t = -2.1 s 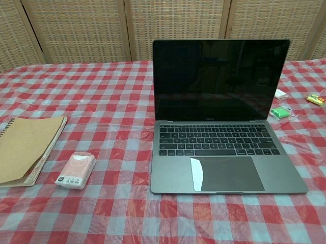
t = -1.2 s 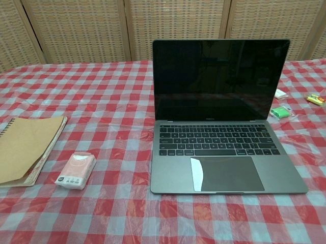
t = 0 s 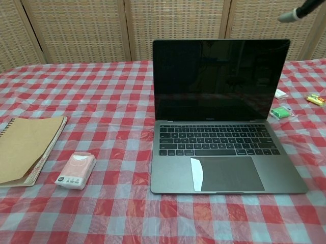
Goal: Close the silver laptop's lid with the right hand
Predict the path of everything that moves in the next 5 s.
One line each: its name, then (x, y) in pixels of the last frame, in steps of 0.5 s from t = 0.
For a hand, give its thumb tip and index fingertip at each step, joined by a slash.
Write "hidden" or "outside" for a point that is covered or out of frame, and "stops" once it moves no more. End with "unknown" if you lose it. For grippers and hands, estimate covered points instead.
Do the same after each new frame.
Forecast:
silver laptop: (221, 118) (221, 118) (221, 118) (221, 118) (221, 118) (221, 118) (221, 119) (221, 120) (222, 122) (223, 125) (223, 130)
right robot hand: (279, 19)/(278, 0) (250, 0)/(238, 0) (239, 1)/(227, 12) (233, 9)/(225, 27) (231, 16)/(224, 35) (226, 26)/(220, 43) (222, 25)/(217, 43) (222, 26)/(217, 45) (222, 32)/(218, 51) (223, 39)/(219, 58) (228, 47)/(224, 68)

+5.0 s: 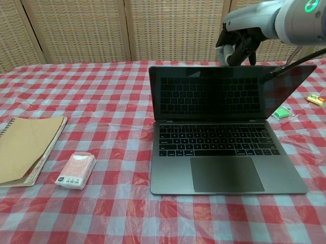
silver laptop: (223, 130) (224, 139) (225, 147) (224, 154) (224, 158) (225, 158) (227, 158) (227, 158) (227, 159) (225, 159) (223, 159)
right robot hand: (228, 47)/(224, 68) (229, 63)/(226, 85) (230, 77)/(228, 101) (229, 89)/(228, 113) (230, 97)/(227, 123) (231, 106)/(229, 132) (235, 116)/(232, 141) (237, 122)/(234, 147) (241, 132)/(239, 156) (246, 143)/(242, 167) (245, 147)/(242, 171)

